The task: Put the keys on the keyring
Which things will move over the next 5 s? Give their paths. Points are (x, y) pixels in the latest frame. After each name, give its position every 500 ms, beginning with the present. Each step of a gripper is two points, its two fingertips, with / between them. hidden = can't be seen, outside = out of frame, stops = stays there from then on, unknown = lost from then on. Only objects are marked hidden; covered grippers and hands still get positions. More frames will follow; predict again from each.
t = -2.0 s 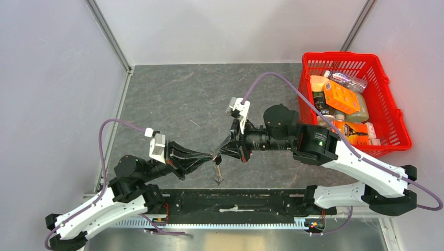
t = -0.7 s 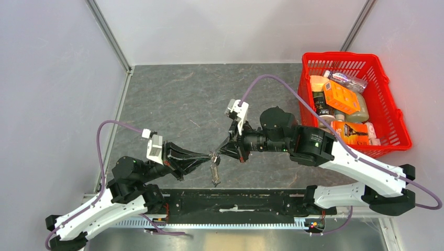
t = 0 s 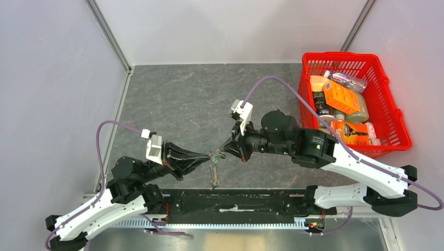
key with black tag: (221, 154) (228, 154) hidden (236, 168) stops
robot's right gripper: (221, 147)/(221, 147) (233, 150)/(233, 150) (245, 153)/(245, 153) (239, 157)/(240, 156) (234, 150)/(241, 146) (236, 165)/(244, 161) (239, 176)/(246, 173) (236, 174)/(242, 171) (237, 173)/(240, 172) stops

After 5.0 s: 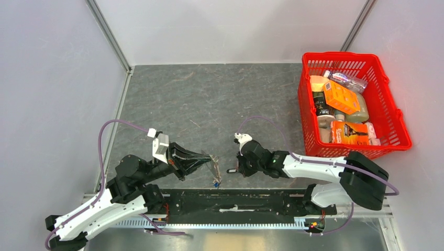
metal keyring plate with blue and green tagged keys: (212, 168) (213, 165) (214, 161) (214, 158) (212, 158) (211, 157) (212, 161) (210, 165) (213, 167) (217, 170) (216, 173)
key with black tag: (234, 171) (233, 168) (233, 166) (224, 155) (218, 152) (214, 151) (216, 150) (222, 153) (225, 160) (227, 159) (234, 162)
robot's left gripper: (211, 157)/(211, 157) (212, 156)/(212, 156) (213, 152)/(213, 152) (211, 146)/(211, 146) (209, 147)/(209, 147) (208, 147)/(208, 147) (209, 153)/(209, 153) (209, 156)/(209, 156) (210, 157)/(210, 157) (213, 161)/(213, 161) (214, 163)/(214, 163)
robot's right gripper: (239, 170)/(239, 170) (239, 163)/(239, 163) (240, 168)/(240, 168) (225, 154)/(225, 154) (214, 146)/(214, 146) (213, 145)/(213, 145) (213, 146)/(213, 146) (222, 148)/(222, 148) (227, 158)/(227, 158) (228, 157)/(228, 157) (236, 162)/(236, 162)

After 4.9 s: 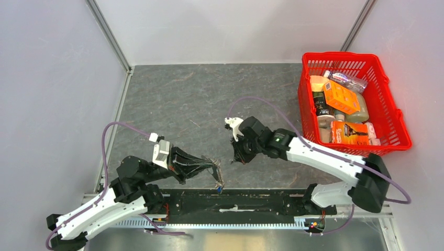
metal keyring plate with blue and green tagged keys: (216, 173) (218, 172) (216, 162) (216, 158) (215, 153) (215, 147) (214, 141) (214, 139) (215, 140) (213, 140) (212, 139)
key with black tag: (233, 161) (237, 172) (239, 167) stops
robot's left gripper: (214, 163)/(214, 163) (214, 163)/(214, 163) (214, 154)/(214, 154) (214, 147)/(214, 147) (212, 135)/(212, 135) (214, 128)/(214, 128) (213, 126)/(213, 126) (212, 127)/(212, 127) stops
robot's right gripper: (235, 160)/(235, 160) (239, 167)/(239, 167) (241, 161)/(241, 161) (238, 152)/(244, 148) (240, 158)/(243, 151) (232, 163)/(235, 154) (232, 162)/(235, 152) (227, 153)/(231, 143) (214, 133)/(220, 123) (220, 141)/(226, 131) (233, 166)/(237, 157)

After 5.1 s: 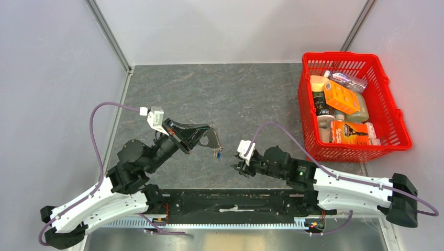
metal keyring plate with blue and green tagged keys: (212, 139) (213, 137) (211, 139) (211, 138) (211, 138) (213, 133) (223, 140) (235, 158) (236, 152) (232, 147) (228, 146)
robot's left gripper: (209, 125)/(209, 125) (209, 125)/(209, 125) (209, 125)/(209, 125) (209, 125)/(209, 125) (209, 126)/(209, 126) (201, 127)/(201, 127) (190, 131)/(192, 132) (204, 141)/(205, 143) (219, 154)/(219, 156) (226, 153)/(226, 155) (218, 141)/(221, 147)
robot's right gripper: (231, 165)/(235, 156) (221, 156)/(225, 147) (222, 152)/(223, 147) (221, 150)/(222, 147) (222, 147)/(222, 147) (224, 142)/(224, 142) (230, 149)/(230, 149) (232, 150)/(232, 150) (234, 139)/(234, 139) (232, 135)/(232, 135) (223, 134)/(223, 134)

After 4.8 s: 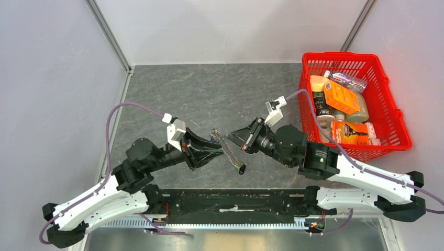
metal keyring plate with blue and green tagged keys: (228, 146) (226, 144) (221, 142) (221, 131) (221, 125) (222, 124) (223, 124) stops
robot's left gripper: (222, 146)/(223, 150) (211, 137)/(215, 144) (216, 136)/(220, 144) (213, 131)/(218, 138) (218, 129)/(223, 136) (221, 123)/(225, 129) (218, 120)/(223, 125) (219, 119)/(224, 124) (218, 118)/(222, 123) (219, 118)/(223, 123) (216, 115)/(221, 120)
robot's right gripper: (225, 134)/(225, 134) (225, 130)/(225, 130) (218, 129)/(218, 129) (221, 117)/(221, 117) (222, 111)/(222, 111) (222, 112)/(222, 112) stops

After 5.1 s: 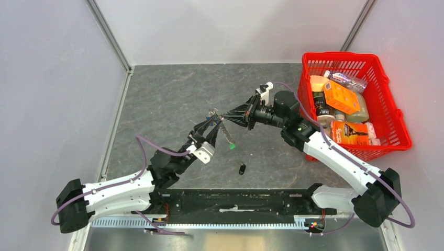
metal keyring plate with blue and green tagged keys: (223, 128) (223, 128) (221, 131) (221, 144) (224, 165) (225, 182) stops
robot's left gripper: (216, 115)/(221, 120) (219, 117)/(221, 119) (220, 119)/(220, 119) (213, 122)/(213, 122) (223, 147)/(223, 147) (225, 162)/(225, 162) (223, 163)/(223, 163) stops
robot's right gripper: (223, 115)/(223, 115) (222, 116)/(222, 116) (222, 116)/(222, 116) (235, 135)/(237, 137) (244, 141)/(245, 137) (233, 160)/(232, 154) (231, 166)/(229, 161) (227, 167)/(227, 163) (230, 165)/(229, 159) (227, 166)/(226, 162) (225, 163)/(225, 163)

